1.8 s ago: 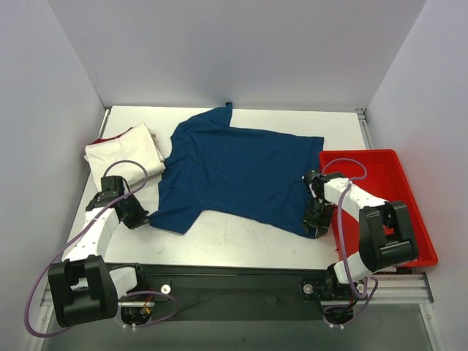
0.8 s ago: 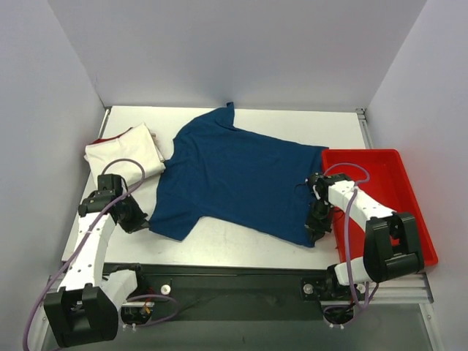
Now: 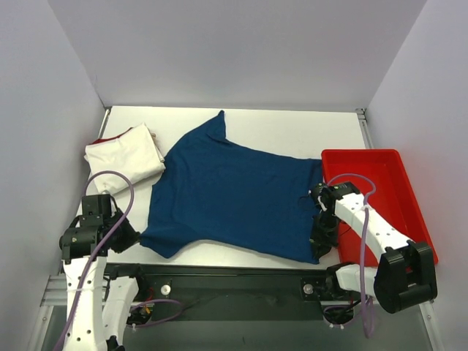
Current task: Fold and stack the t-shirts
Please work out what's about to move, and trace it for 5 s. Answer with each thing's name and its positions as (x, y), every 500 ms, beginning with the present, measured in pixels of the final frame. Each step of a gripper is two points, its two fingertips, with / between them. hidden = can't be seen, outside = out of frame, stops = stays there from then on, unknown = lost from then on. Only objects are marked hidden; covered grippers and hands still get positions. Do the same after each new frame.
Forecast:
dark blue t-shirt: (228, 197) (229, 196) (231, 187) (231, 182) (231, 179) (231, 179) (231, 179) (230, 186) (228, 199) (225, 213) (225, 213)
left gripper: (139, 239)/(141, 235) (146, 221)/(148, 217) (156, 183)/(159, 179) (163, 161)/(166, 158) (172, 147)/(175, 144) (168, 171)/(179, 165) (166, 188)/(184, 181) (163, 200)/(182, 192) (157, 217)/(176, 208) (153, 231)/(172, 222) (157, 228)/(176, 221)
right gripper: (314, 255)/(318, 257) (312, 244)/(317, 246) (315, 224)/(319, 225) (317, 209)/(320, 211) (317, 200)/(321, 201) (297, 201)/(311, 205) (282, 203)/(301, 208) (279, 213)/(298, 218) (277, 230)/(297, 235) (281, 248)/(301, 252) (295, 250)/(315, 256)

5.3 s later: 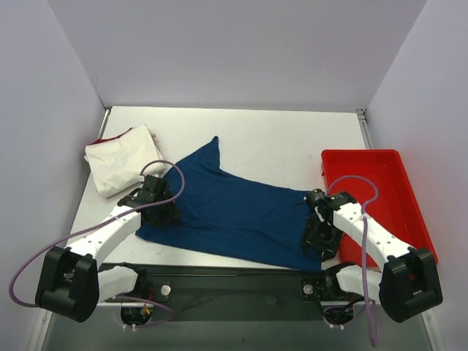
left gripper: (160, 227)/(179, 219) (162, 222)/(181, 214) (162, 219)/(182, 211) (163, 218)/(182, 211) (164, 218)/(183, 211) (164, 218)/(183, 211) (165, 218)/(184, 211) (162, 218)/(182, 210) (159, 220)/(178, 211) (159, 222)/(177, 214) (164, 223)/(179, 216)
right gripper: (304, 251)/(324, 259) (308, 251)/(322, 257) (311, 250)/(319, 253) (315, 240)/(321, 243) (316, 229)/(323, 233) (314, 220)/(326, 228) (302, 217)/(323, 228) (291, 229)/(314, 235) (297, 227)/(317, 232) (304, 221)/(321, 228) (301, 224)/(320, 231)

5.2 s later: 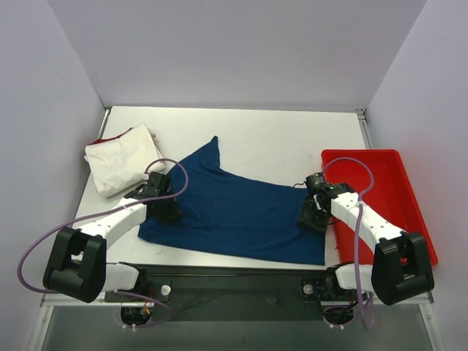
dark blue t-shirt: (226, 211) (226, 211) (227, 211) (228, 212) (228, 212) (228, 212) (228, 212) (227, 213) (225, 216) (222, 220) (222, 221)
left gripper: (167, 223)/(180, 217) (179, 217)/(185, 213) (192, 207)/(197, 204) (202, 197)/(208, 194) (209, 192)/(218, 190) (208, 191)/(226, 188) (211, 187)/(231, 183) (170, 204)/(191, 194) (161, 222)/(181, 209) (154, 234)/(174, 217) (153, 223)/(172, 208)
right gripper: (300, 226)/(320, 233) (299, 227)/(320, 233) (299, 229)/(320, 235) (299, 231)/(320, 237) (298, 233)/(320, 238) (298, 233)/(319, 238) (294, 228)/(316, 232) (289, 220)/(311, 226) (287, 225)/(309, 228) (285, 225)/(307, 227) (287, 212)/(309, 216)

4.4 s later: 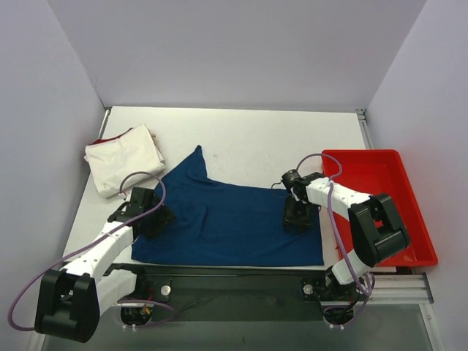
left gripper: (154, 235)/(175, 219) (152, 226)/(171, 210) (163, 194)/(182, 181) (173, 166)/(191, 156) (176, 156)/(193, 149) (183, 150)/(199, 146) (192, 149)/(207, 146) (196, 151)/(202, 150) (188, 150)/(192, 149) (185, 148)/(188, 148) (184, 147)/(188, 146)
right gripper: (285, 227)/(306, 229) (286, 214)/(308, 218) (295, 199)/(313, 204) (302, 188)/(317, 192) (301, 187)/(315, 190) (300, 187)/(313, 190) (300, 189)/(312, 192) (302, 191)/(311, 193) (304, 192)/(311, 193) stops

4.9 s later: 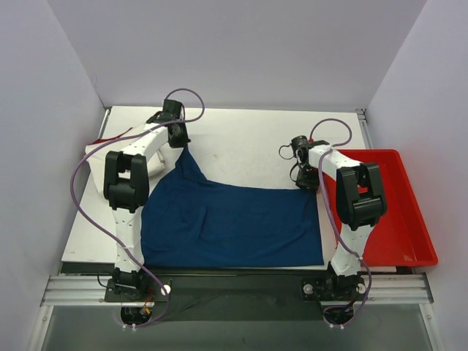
left gripper: (184, 147)/(188, 146) (184, 145)/(187, 145) (184, 140)/(187, 139) (177, 144)/(181, 142) (171, 153)/(174, 150) (163, 184)/(166, 181) (156, 208)/(160, 205) (156, 228)/(161, 223) (153, 232)/(160, 225) (149, 224)/(158, 216) (148, 224)/(157, 217)
right gripper: (305, 189)/(310, 190) (305, 188)/(310, 189) (306, 184)/(311, 185) (307, 182)/(312, 183) (308, 182)/(313, 183) (310, 192)/(315, 193) (310, 203)/(316, 204) (296, 209)/(309, 210) (254, 216)/(274, 215) (206, 228)/(225, 226) (183, 240)/(200, 238)

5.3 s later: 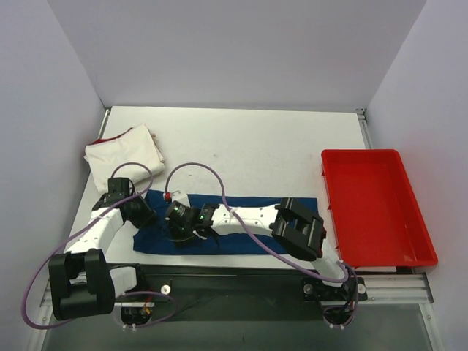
dark blue t-shirt: (227, 224) (227, 224) (227, 224) (227, 224) (227, 225) (227, 225) (227, 225) (228, 224) (236, 218) (249, 207) (249, 202)
left gripper: (148, 225)/(158, 218) (150, 225)/(159, 218) (152, 225)/(160, 219) (164, 234)/(171, 229) (164, 247)/(173, 238) (160, 243)/(174, 229) (161, 235)/(177, 220) (167, 223)/(183, 211) (178, 202)/(195, 193) (199, 170)/(218, 166) (206, 160)/(225, 156)
right gripper: (176, 245)/(192, 242) (182, 239)/(193, 237) (189, 233)/(196, 231) (206, 227)/(214, 226) (213, 237)/(225, 234) (218, 236)/(236, 232) (255, 213)/(275, 214) (278, 211)/(301, 213) (282, 222)/(306, 224) (284, 227)/(309, 231) (284, 229)/(310, 234)

